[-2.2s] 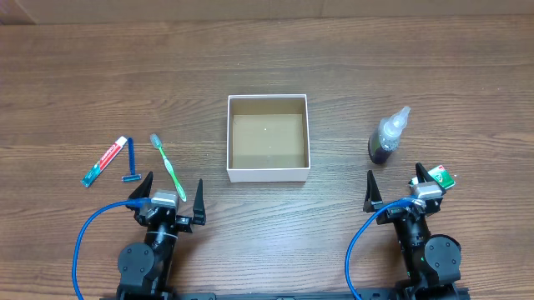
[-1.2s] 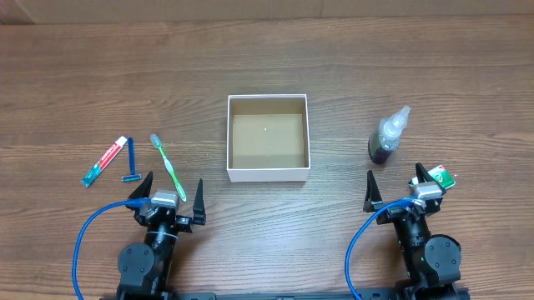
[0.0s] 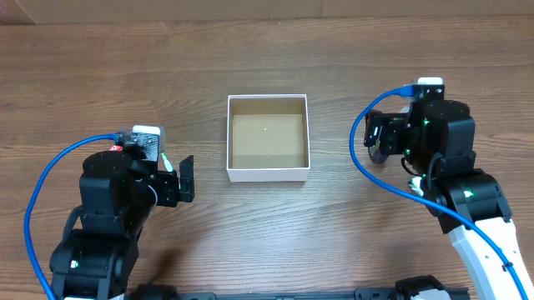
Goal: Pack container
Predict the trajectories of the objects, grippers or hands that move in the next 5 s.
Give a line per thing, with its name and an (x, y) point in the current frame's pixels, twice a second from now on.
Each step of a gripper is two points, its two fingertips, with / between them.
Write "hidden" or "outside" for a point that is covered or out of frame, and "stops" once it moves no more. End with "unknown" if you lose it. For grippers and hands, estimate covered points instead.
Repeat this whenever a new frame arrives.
clear pump bottle: (388, 137) (388, 137) (388, 137) (385, 138) hidden hidden hidden (255, 121) stops
green soap packet: (432, 182) (432, 182) (432, 182) (432, 182) (432, 182) (432, 182) (432, 182) (432, 182) (432, 182) (432, 182) (389, 159)
robot's left gripper: (141, 154)/(191, 159) (142, 154)/(192, 160) (145, 155)/(194, 160) (145, 154)/(194, 159) (126, 165)/(177, 163) (125, 165)/(177, 162) (126, 170)/(177, 167) (126, 170)/(177, 168) (126, 172)/(177, 169) (131, 172)/(181, 170) (131, 173)/(181, 171)
robot's right gripper: (370, 113)/(419, 110) (374, 126)/(415, 126) (376, 128)/(402, 127) (381, 129)/(398, 129) (280, 101)/(300, 93) (249, 112)/(266, 106) (237, 120)/(276, 108) (388, 98)/(439, 117) (438, 159)/(464, 191) (423, 171)/(449, 201) (430, 178)/(443, 192)

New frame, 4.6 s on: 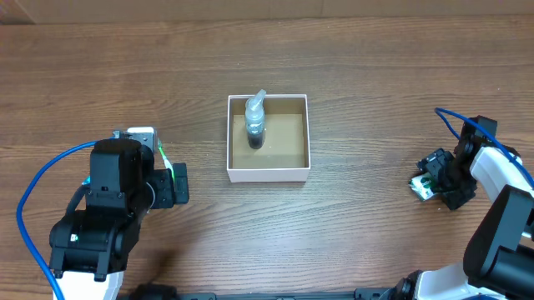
green soap packet: (432, 182) (379, 153) (325, 124) (298, 119) (288, 130) (284, 134) stops
green toothbrush: (169, 167) (169, 167) (169, 167) (169, 167) (169, 167) (169, 167) (169, 167) (169, 167) (174, 166) (214, 153) hidden
robot's left gripper: (131, 173)/(181, 171) (131, 173)/(181, 171) (131, 170)/(181, 168) (131, 171)/(181, 168) (131, 171)/(181, 169) (138, 160)/(185, 149) (156, 168)/(190, 150) (159, 170)/(192, 152) (173, 162)/(177, 160) (187, 128)/(189, 128) (266, 109)/(268, 109)
robot's right gripper: (425, 173)/(448, 199) (430, 178)/(443, 192) (356, 110)/(375, 113) (280, 123)/(298, 119) (290, 105)/(333, 97) (375, 160)/(425, 172) (392, 158)/(441, 169) stops

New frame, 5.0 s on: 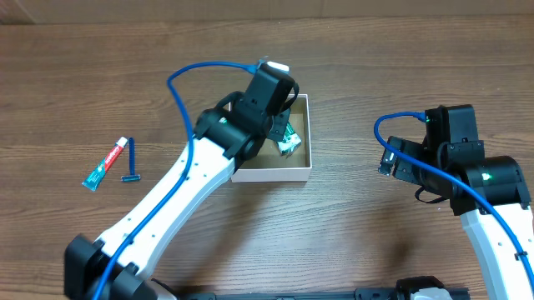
blue razor: (131, 161) (131, 161) (131, 161) (131, 161) (139, 158) (146, 158) hidden (279, 152) stops
robot's left gripper: (266, 109)/(268, 109) (260, 121)/(280, 132) (156, 112)/(193, 112) (122, 159)/(153, 146) (136, 159)/(160, 149) (147, 154)/(148, 154) (198, 102)/(198, 102) (286, 131)/(287, 131) (218, 96)/(244, 104) (80, 158)/(106, 141) (106, 157)/(133, 147)

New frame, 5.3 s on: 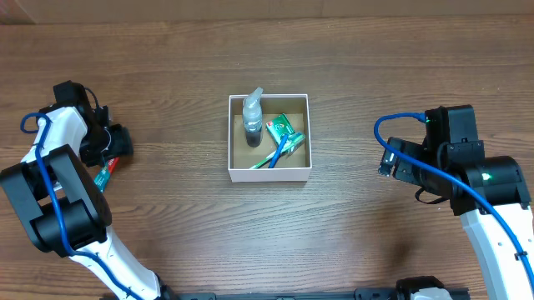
blue razor: (278, 153) (278, 153) (278, 153) (271, 155) (266, 155) stops
red and teal toothpaste tube: (109, 166) (150, 148) (210, 115) (274, 138) (264, 144) stops
robot's left gripper: (109, 159)/(131, 152) (120, 159)/(122, 158) (196, 97)/(197, 97) (285, 132)/(289, 136) (187, 91)/(230, 103) (121, 101)/(174, 99) (118, 217)/(169, 210) (120, 225)/(170, 218) (120, 225)/(170, 218) (120, 225)/(170, 218) (136, 204)/(181, 198)
robot's right gripper: (389, 160)/(437, 170) (389, 160)/(437, 170) (389, 160)/(437, 170) (389, 160)/(437, 171) (380, 114)/(426, 123) (378, 108)/(426, 111) (392, 204)/(439, 207) (392, 210)/(438, 213) (372, 172)/(420, 162) stops

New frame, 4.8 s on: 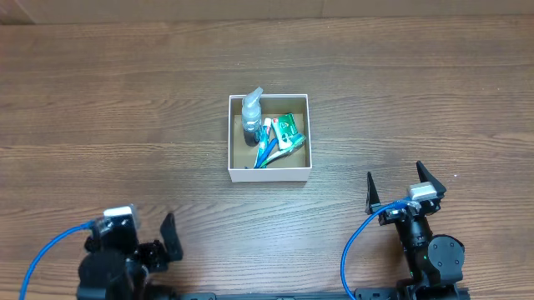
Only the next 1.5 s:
robot's left gripper: (122, 221)/(171, 215) (152, 174)/(198, 181) stops

